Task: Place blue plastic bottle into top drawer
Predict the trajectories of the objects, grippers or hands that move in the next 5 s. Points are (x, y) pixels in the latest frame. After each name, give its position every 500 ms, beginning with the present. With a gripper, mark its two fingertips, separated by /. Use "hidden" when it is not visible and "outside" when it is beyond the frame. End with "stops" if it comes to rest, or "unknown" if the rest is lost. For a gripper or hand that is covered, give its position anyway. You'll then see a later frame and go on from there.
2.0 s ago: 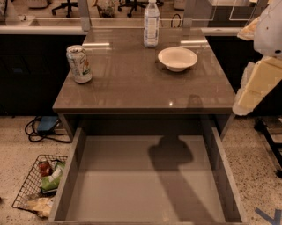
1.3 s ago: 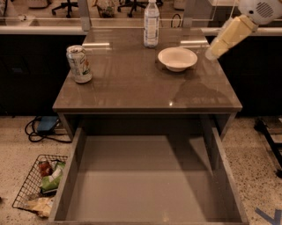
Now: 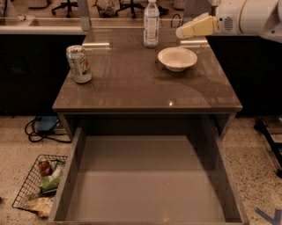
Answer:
robot gripper with yellow fingers: (179, 33)/(196, 0) (177, 32)/(195, 0) (166, 27)/(183, 0) (156, 21)/(171, 0) (150, 17)/(164, 0) (145, 15)/(159, 0) (141, 15)/(154, 0) (140, 13)/(151, 3) (142, 12)/(151, 6) stops

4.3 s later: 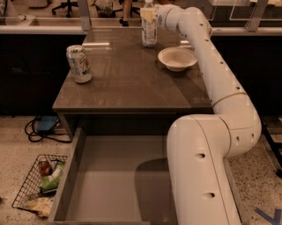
clear plastic bottle with blue label: (149, 24) (149, 24) (152, 17) (156, 11) hidden hidden (201, 0) (189, 26) (183, 34) (177, 53) (168, 76)
robot gripper with yellow fingers: (141, 12)/(150, 7) (141, 12)/(150, 7) (145, 6)/(154, 4) (149, 0)/(158, 0) outside outside outside (174, 19)/(189, 9) (172, 18)/(188, 8) (167, 41)/(183, 30) (158, 67)/(174, 56)

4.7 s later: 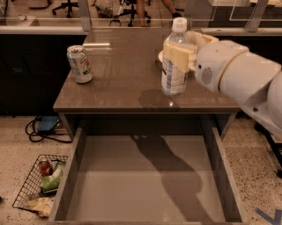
clear plastic bottle with blue label: (175, 59) (165, 85) (154, 111) (147, 130) (145, 138) (143, 143) (136, 149) (129, 153) (127, 154) stops
robot gripper with yellow fingers: (165, 48)/(182, 37) (155, 76)/(171, 65) (145, 103)/(160, 92) (138, 124)/(152, 113) (137, 132)/(150, 121) (134, 138)/(147, 127) (126, 143)/(139, 132) (119, 149)/(130, 137) (117, 149)/(129, 138) stops

